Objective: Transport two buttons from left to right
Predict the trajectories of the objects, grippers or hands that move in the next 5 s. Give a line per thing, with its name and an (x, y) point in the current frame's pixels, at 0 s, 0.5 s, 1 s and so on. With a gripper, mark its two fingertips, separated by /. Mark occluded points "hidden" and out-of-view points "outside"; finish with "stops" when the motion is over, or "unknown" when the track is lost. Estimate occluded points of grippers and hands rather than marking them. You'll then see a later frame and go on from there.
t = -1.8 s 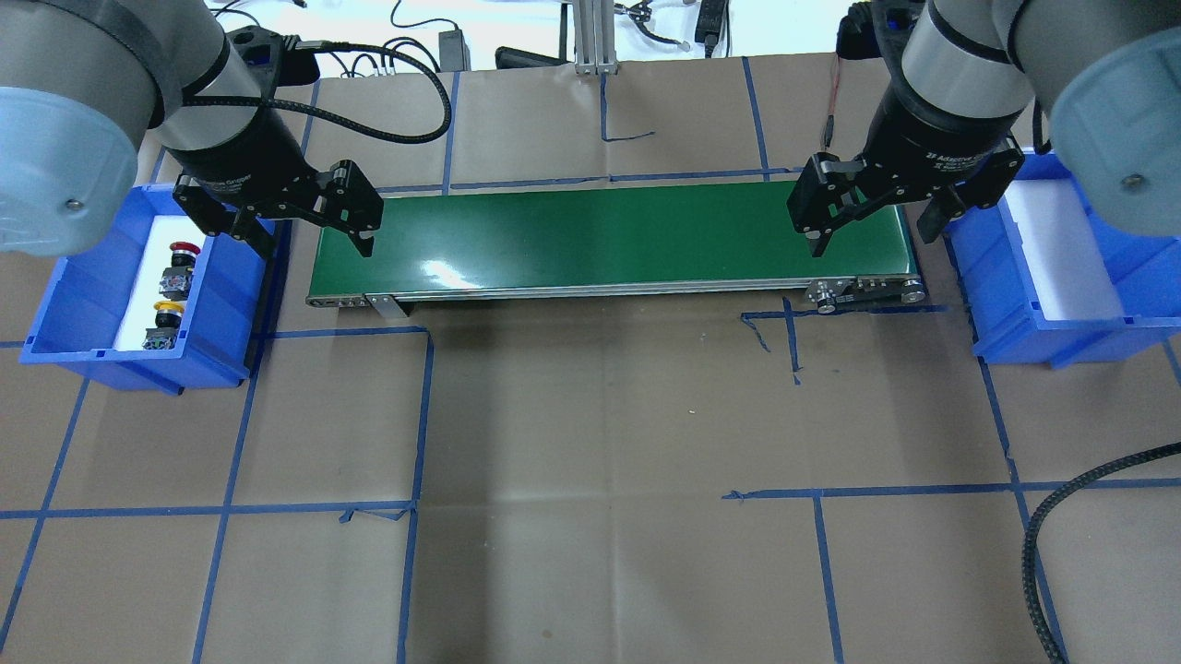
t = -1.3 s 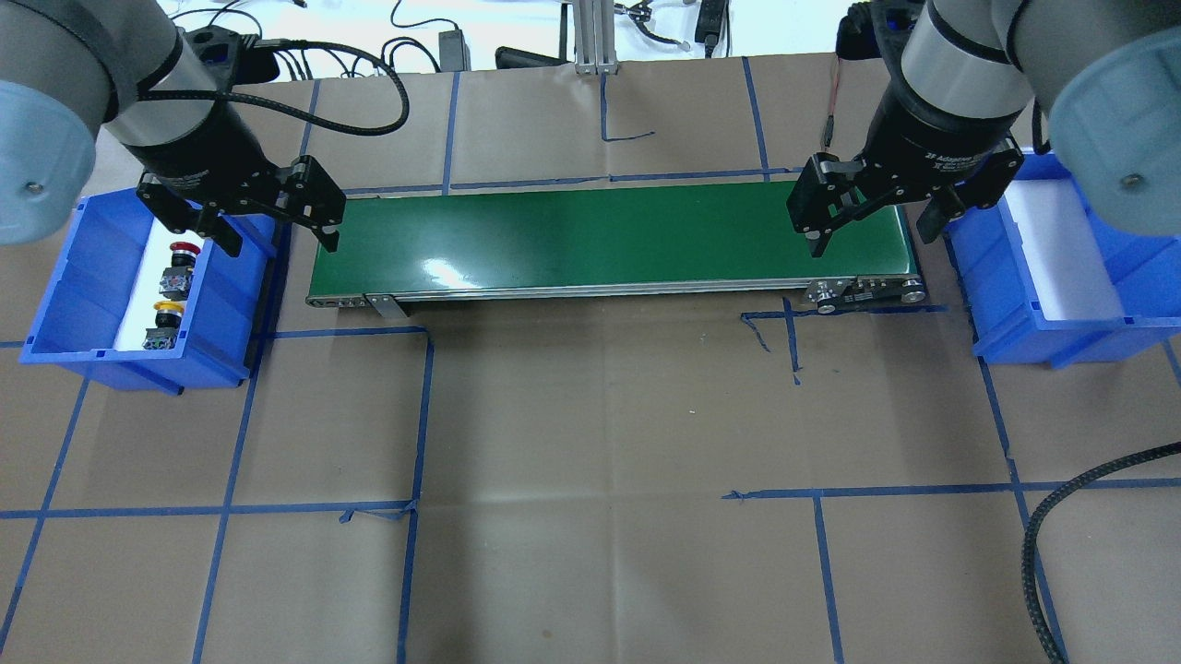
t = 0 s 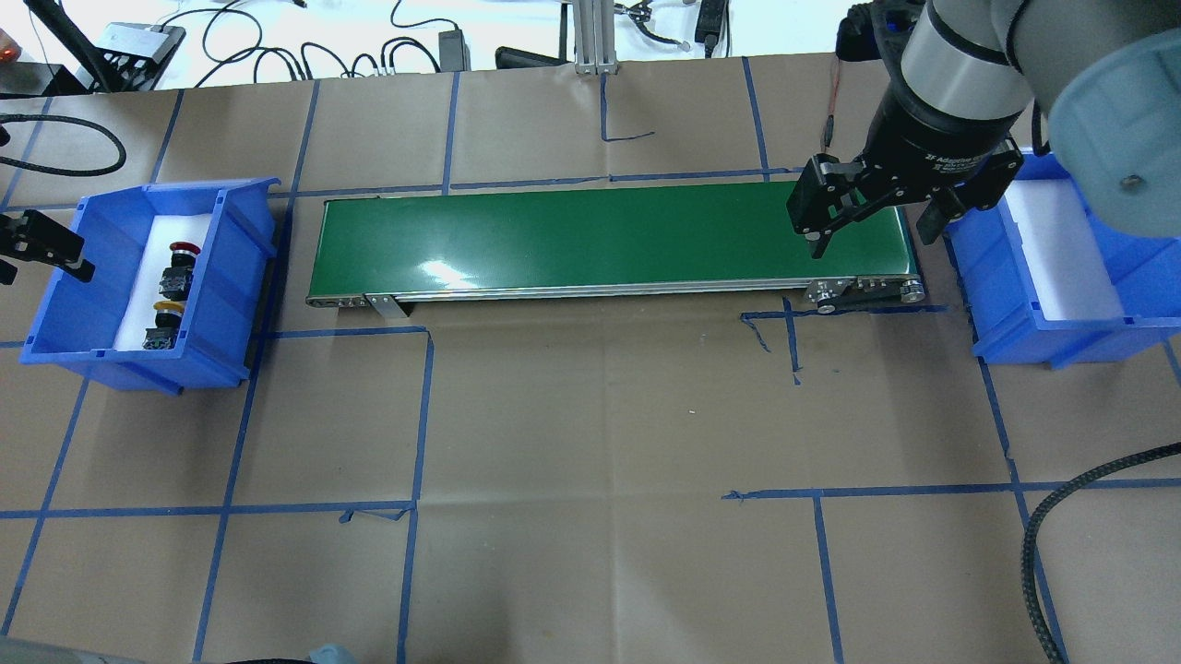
yellow push button: (164, 326) (164, 326) (164, 326) (164, 326) (164, 326) (160, 326) (120, 288) (91, 239) (158, 206) (265, 186) (331, 205)
robot's left gripper: (16, 278)/(88, 275) (52, 296)/(121, 295) (90, 320)/(156, 319) (118, 331)/(181, 330) (132, 336)/(191, 335) (149, 335)/(178, 334) (122, 295)/(152, 294) (65, 243)/(97, 242) (139, 204)/(171, 203) (265, 191)/(299, 190) (365, 207)/(396, 206)

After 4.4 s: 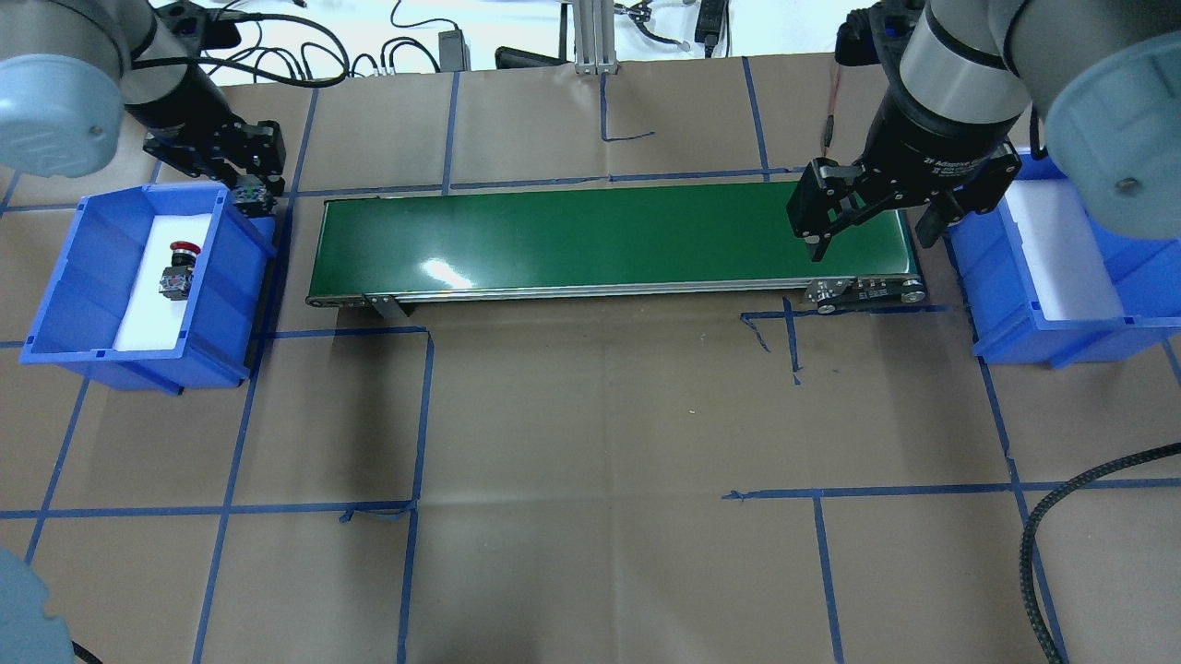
yellow push button: (255, 183) (320, 202) (386, 222) (416, 234) (432, 234) (448, 234) (464, 233) (482, 232) (499, 231) (516, 231) (535, 229)
robot's left gripper: (246, 190)/(280, 189) (352, 205)/(384, 203) (395, 229)/(425, 229) (400, 239)/(430, 238) (366, 194)/(432, 192) (324, 136)/(398, 135) (218, 129)/(291, 129) (116, 154)/(186, 157) (73, 176)/(141, 180) (86, 197)/(151, 199) (123, 229)/(185, 232)

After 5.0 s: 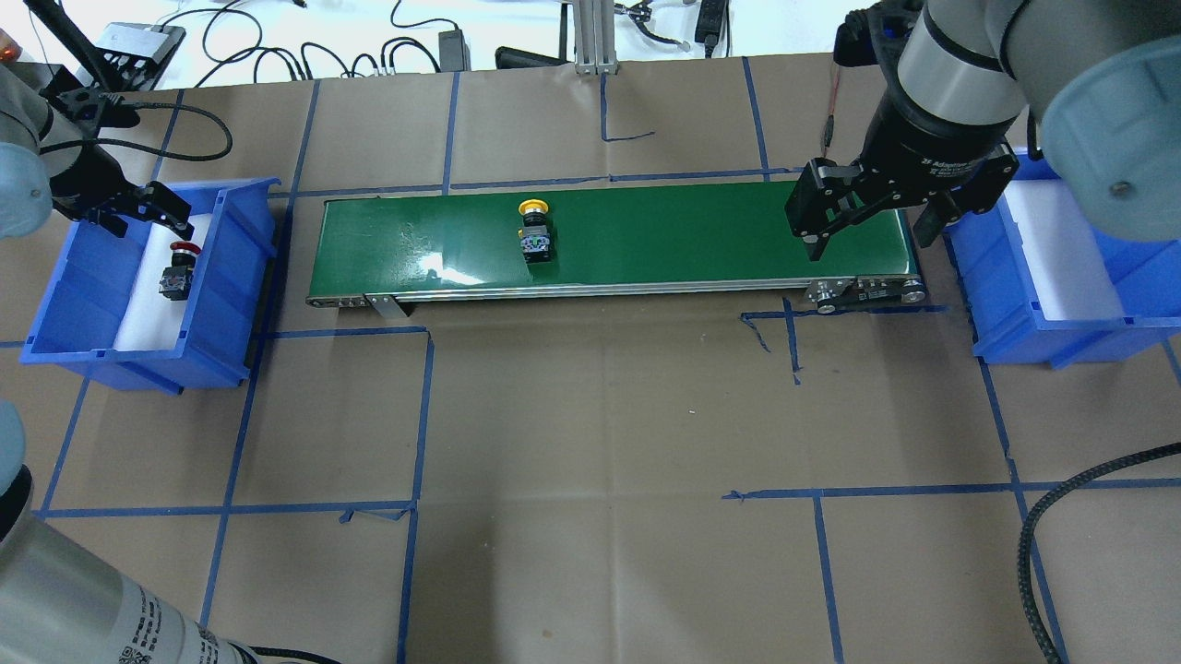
yellow push button: (535, 229) (551, 229) (567, 229) (585, 228) (602, 227) (619, 227) (637, 226) (654, 225) (672, 224) (689, 223) (706, 223)
red push button: (179, 271) (179, 271) (179, 271) (177, 269) (174, 267) (167, 252) (156, 228) (144, 204) (213, 190) (322, 186) (397, 211)
robot's left gripper: (124, 230)/(186, 232) (142, 248)/(202, 250) (139, 260)/(198, 259) (149, 265)/(205, 264) (170, 262)/(192, 262) (151, 240)/(173, 240) (108, 213)/(131, 213) (111, 193)/(136, 193) (190, 169)/(216, 168) (318, 175)/(344, 174) (389, 203)/(413, 201)
robot's right gripper: (815, 251)/(915, 239) (815, 251)/(915, 239) (815, 250)/(915, 239) (813, 253)/(912, 242) (807, 255)/(904, 245) (804, 251)/(900, 241) (782, 227)/(868, 218) (769, 182)/(851, 174) (767, 184)/(847, 176) (767, 189)/(847, 181) (765, 195)/(843, 187)

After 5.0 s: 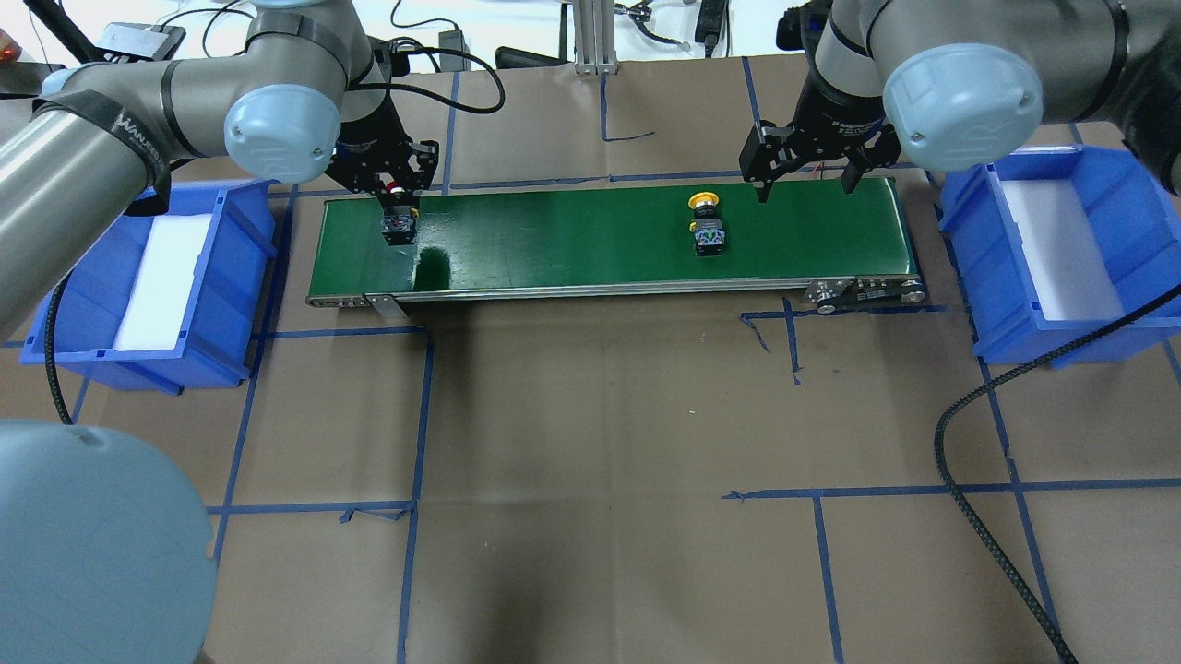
yellow push button: (707, 223) (723, 223) (741, 221) (757, 221) (775, 220) (792, 220) (808, 220) (831, 216) (898, 188) (1021, 150) (1094, 178)
red push button: (399, 212) (408, 231) (422, 234) (437, 234) (452, 234) (469, 232) (485, 232) (502, 231) (520, 231) (537, 230) (554, 229)
robot's left gripper: (390, 203)/(414, 202) (397, 222)/(419, 221) (384, 218)/(428, 215) (351, 185)/(421, 181) (313, 156)/(393, 151) (279, 159)/(368, 154) (278, 167)/(367, 163) (272, 184)/(363, 181) (278, 194)/(368, 191) stops
robot's right gripper: (765, 195)/(843, 187) (765, 200)/(843, 192) (766, 202)/(844, 195) (767, 188)/(842, 181) (766, 186)/(834, 188) (745, 190)/(809, 195) (776, 206)/(843, 205) (786, 227)/(842, 226) (866, 201)/(896, 199) (997, 138)/(1034, 137) (1084, 182)/(1118, 178)

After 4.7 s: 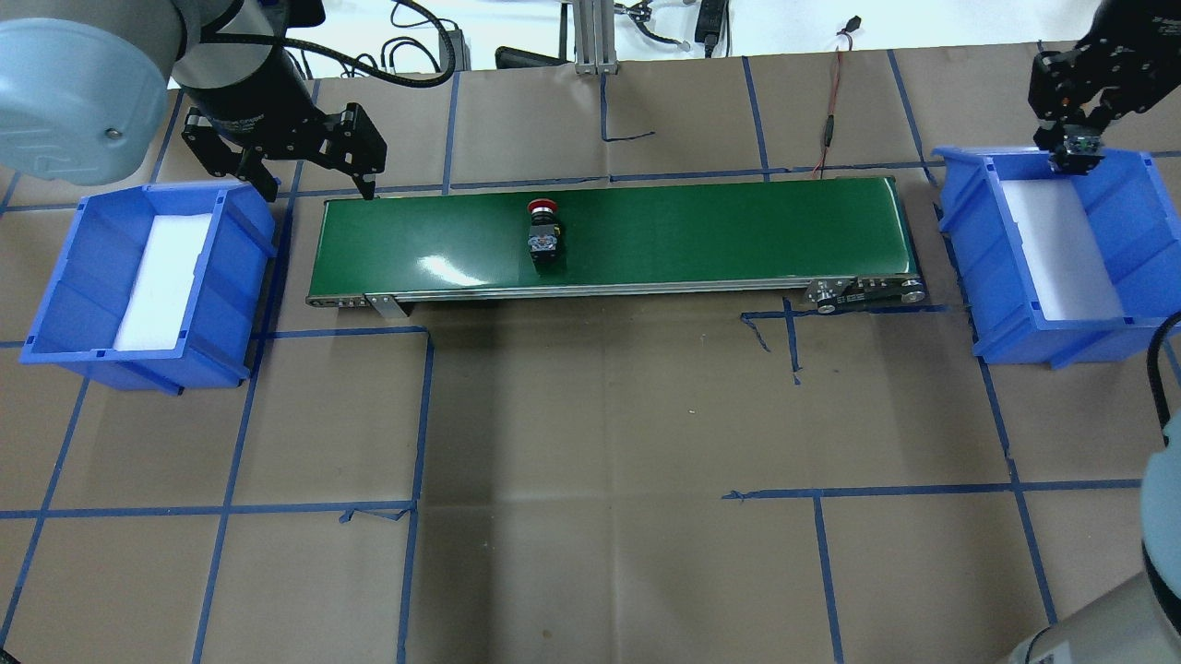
yellow push button: (1076, 144) (1107, 205) (1094, 246) (1070, 283) (1061, 291) stops
red push button: (544, 229) (562, 229) (579, 228) (596, 227) (613, 226) (630, 225) (648, 225) (667, 224) (684, 223) (702, 223) (720, 222)
robot's right gripper: (1046, 146)/(1083, 145) (1088, 205)/(1121, 201) (1065, 259)/(1096, 254) (1044, 294)/(1072, 289) (1035, 289)/(1092, 281) (1051, 228)/(1121, 217) (980, 139)/(1059, 131) (822, 123)/(903, 118) (752, 156)/(830, 153) (767, 195)/(842, 190) (758, 179)/(829, 178)

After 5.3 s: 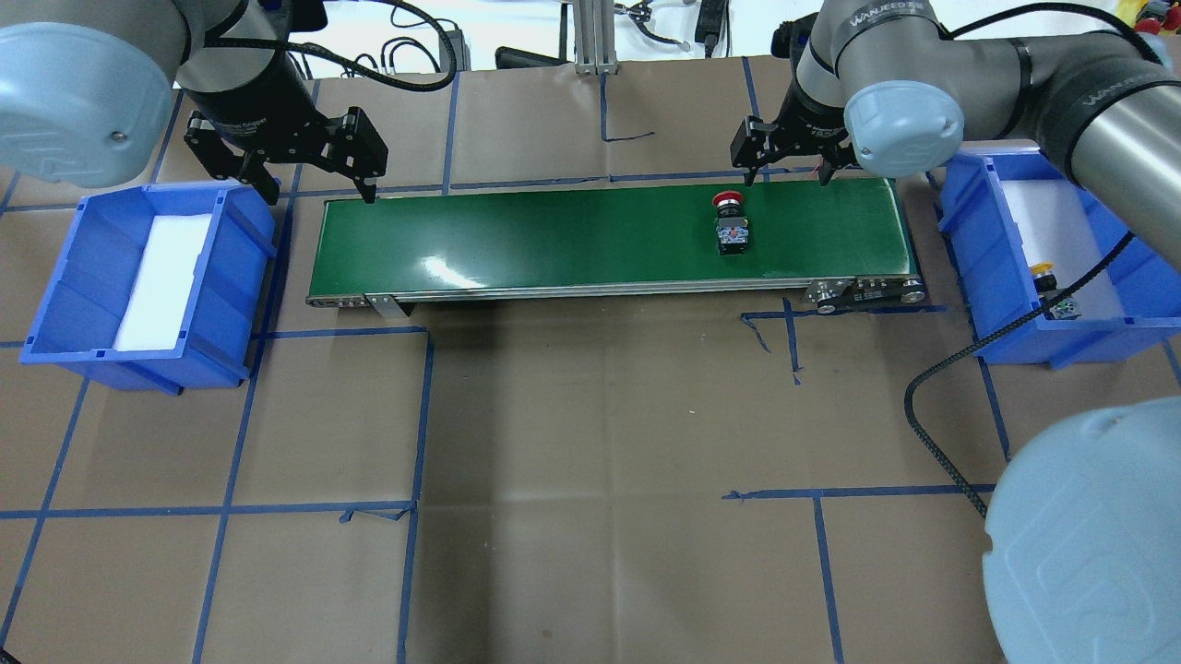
red push button: (731, 221) (749, 221) (766, 221) (787, 219) (840, 201) (978, 159) (1111, 146) (1090, 183) (1057, 207) (1037, 215) (1037, 227)
robot's right gripper: (752, 179)/(820, 179) (745, 194)/(812, 194) (741, 209)/(806, 210) (754, 220)/(808, 220) (819, 204)/(846, 205) (963, 139)/(991, 140) (1084, 137)/(1111, 136) (1062, 177)/(1086, 175) (1033, 201)/(1055, 199) (1016, 208)/(1038, 206) (1016, 222)/(1050, 218)

